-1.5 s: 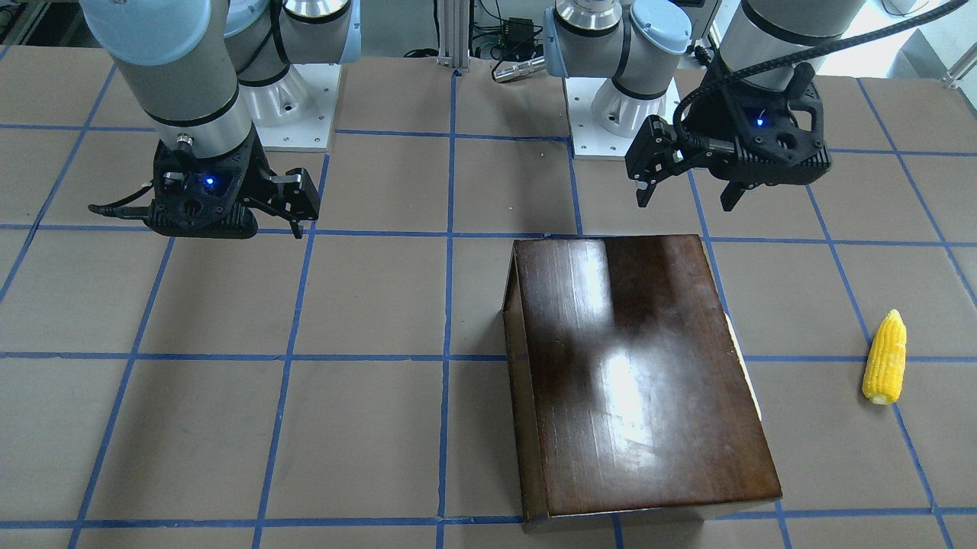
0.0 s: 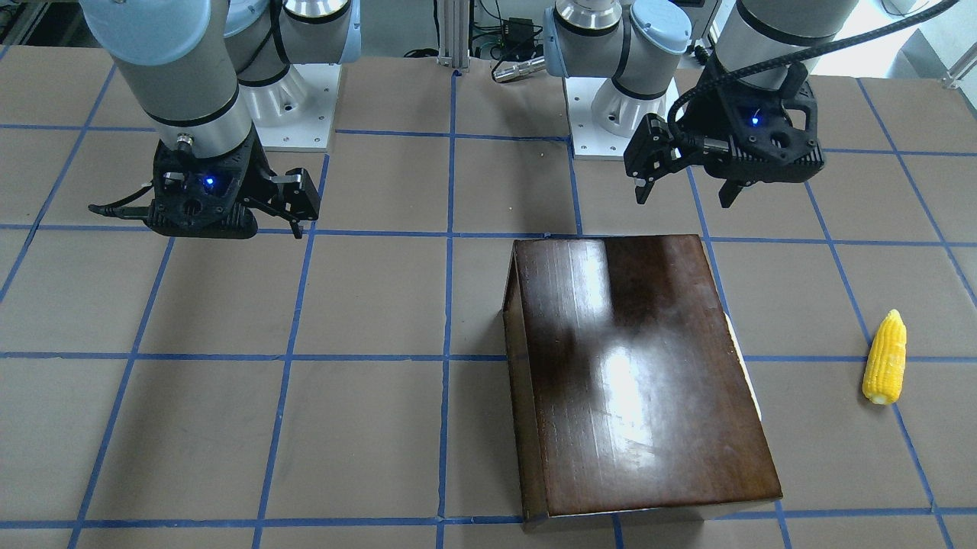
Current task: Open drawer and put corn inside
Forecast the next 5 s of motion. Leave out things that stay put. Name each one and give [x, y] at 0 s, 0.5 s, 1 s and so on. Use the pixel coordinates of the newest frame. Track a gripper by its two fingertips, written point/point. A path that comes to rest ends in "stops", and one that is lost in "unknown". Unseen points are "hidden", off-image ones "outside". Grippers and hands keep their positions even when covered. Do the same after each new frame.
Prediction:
robot's left gripper: [717, 203]/[641, 200] [717, 204]/[641, 201] [718, 204]/[641, 201] [720, 204]/[643, 201] [719, 205]/[643, 202] [728, 219]/[652, 217] [797, 258]/[727, 257] [843, 305]/[780, 301] [824, 343]/[770, 337] [795, 359]/[747, 352] [788, 364]/[742, 361]

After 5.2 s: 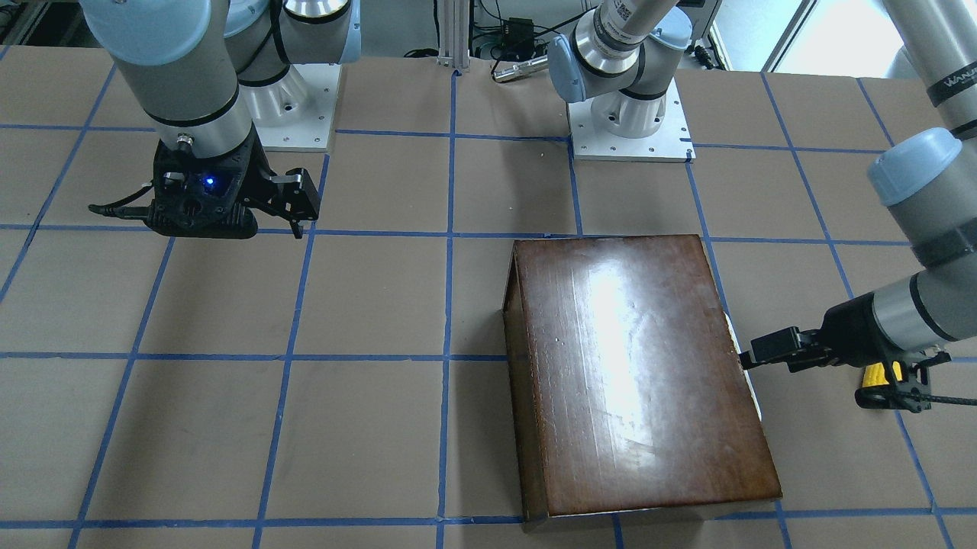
wooden drawer with white handle: [643, 371] [643, 371] [644, 371] [646, 371] [652, 371] [665, 371] [678, 371] [689, 370] [697, 370] [706, 369] [715, 369]
robot's left gripper: [784, 366]/[739, 363] [770, 363]/[727, 361] [768, 364]/[725, 362] [773, 369]/[729, 366] [779, 369]/[735, 366] [794, 369]/[750, 364] [809, 367]/[766, 361] [820, 366]/[778, 359] [833, 363]/[791, 355] [842, 361]/[800, 353] [853, 360]/[811, 352]

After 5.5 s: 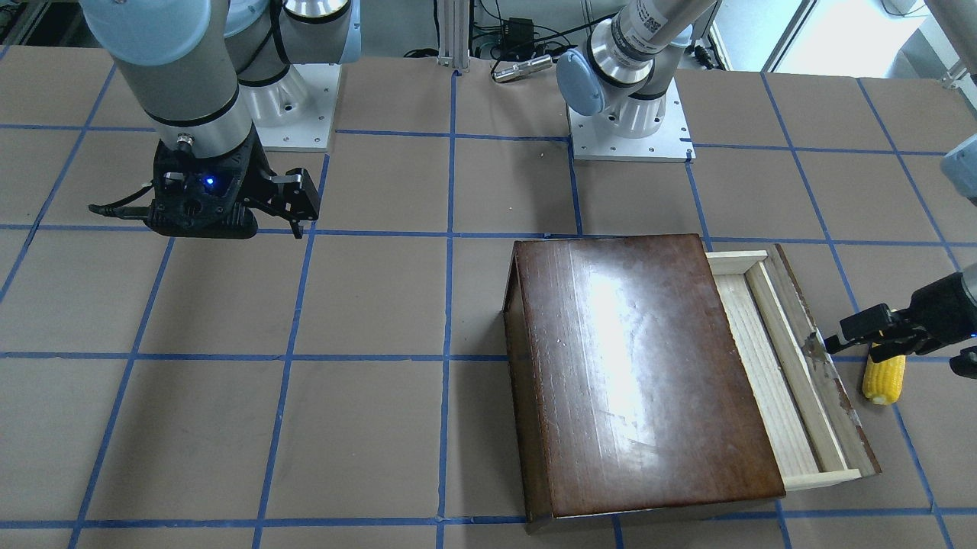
yellow corn cob: [884, 358] [884, 358] [884, 358] [884, 358] [884, 358] [887, 358] [894, 358] [900, 357] [909, 347] [919, 334] [876, 336]
robot's left gripper: [867, 357]/[825, 349] [901, 344]/[852, 334] [934, 358]/[877, 345] [920, 369]/[867, 353] [915, 379]/[863, 361] [905, 374]/[862, 357] [892, 368]/[875, 361] [896, 366]/[881, 360] [924, 360]/[908, 356] [921, 345]/[903, 343] [864, 337]/[846, 338]

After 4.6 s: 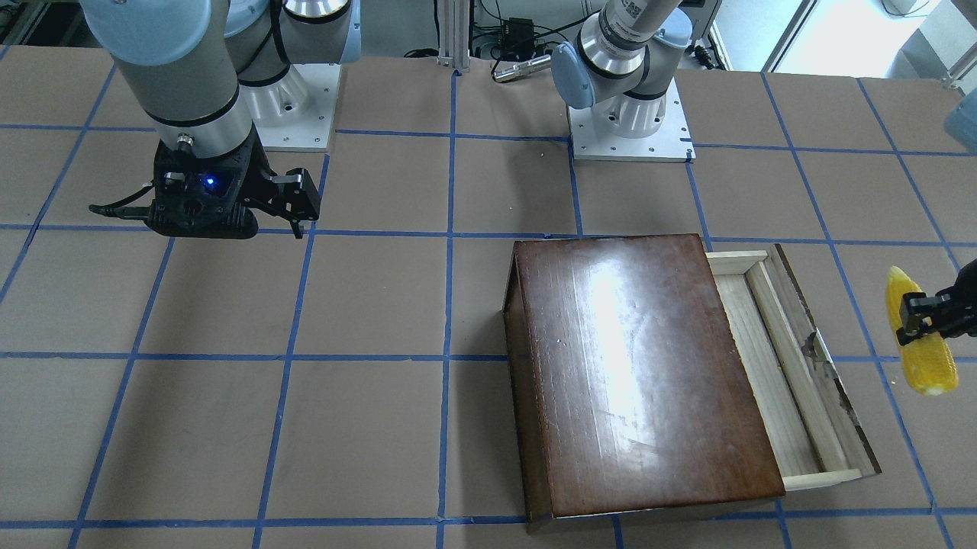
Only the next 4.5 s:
yellow corn cob: [921, 332] [868, 337] [816, 342] [776, 345] [764, 346] [756, 346] [753, 347] stops
robot's left gripper: [917, 342]/[899, 340] [850, 339]/[832, 341] [794, 348]/[777, 351] [775, 352]/[760, 355] [786, 348]/[754, 354] [817, 336]/[756, 347] [813, 300]/[746, 311] [746, 267]/[673, 276] [696, 223]/[621, 226] [693, 190]/[618, 190]

